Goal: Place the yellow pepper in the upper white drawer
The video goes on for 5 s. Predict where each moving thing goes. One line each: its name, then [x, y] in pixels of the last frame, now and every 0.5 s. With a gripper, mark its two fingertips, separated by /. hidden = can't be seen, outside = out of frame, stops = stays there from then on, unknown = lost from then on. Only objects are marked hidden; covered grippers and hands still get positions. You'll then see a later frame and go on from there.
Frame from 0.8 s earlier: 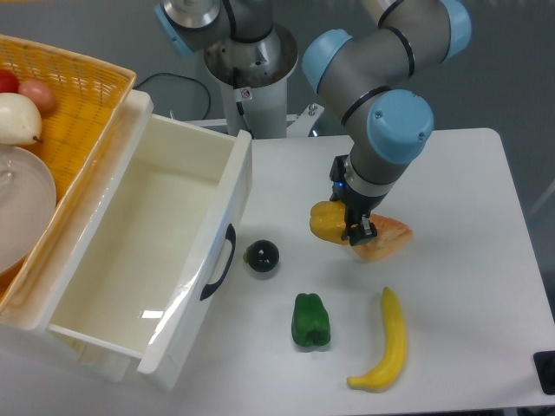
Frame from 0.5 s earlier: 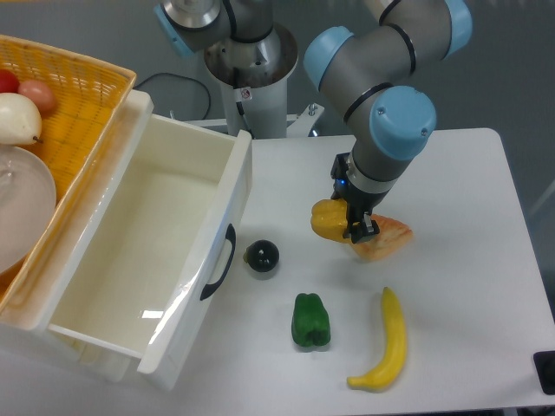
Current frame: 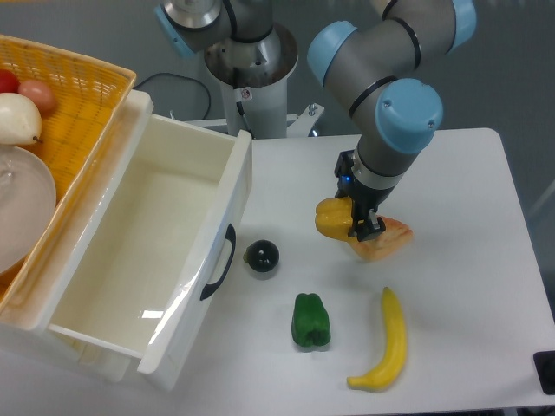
yellow bell pepper: [336, 218] [336, 220] [322, 221] [292, 212] [271, 197] [240, 194] [208, 200] [190, 206] [181, 206] [175, 203] [169, 206]
gripper: [348, 224]/[343, 208] [349, 223]/[341, 208] [331, 222]/[321, 210] [300, 213]/[287, 203] [286, 189]/[271, 177] [246, 195]/[232, 182] [222, 202]/[206, 186] [199, 210]/[183, 194] [196, 211]/[181, 195] [189, 207]/[174, 191] [183, 211]/[164, 191]

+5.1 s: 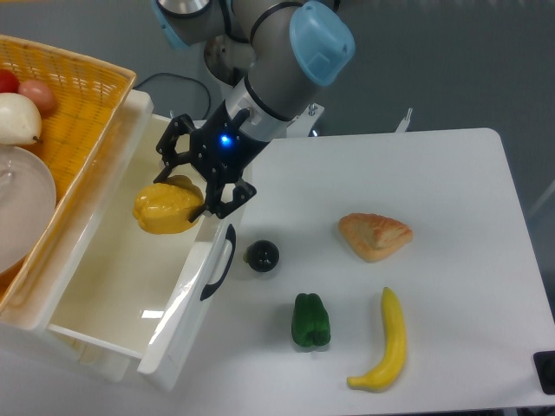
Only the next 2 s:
yellow bell pepper: [168, 207] [172, 226] [176, 245] [176, 252] [173, 251]
gripper: [183, 213]/[163, 192] [194, 222]/[160, 185] [201, 226]/[160, 181] [259, 234]/[214, 194] [335, 221]/[290, 186]

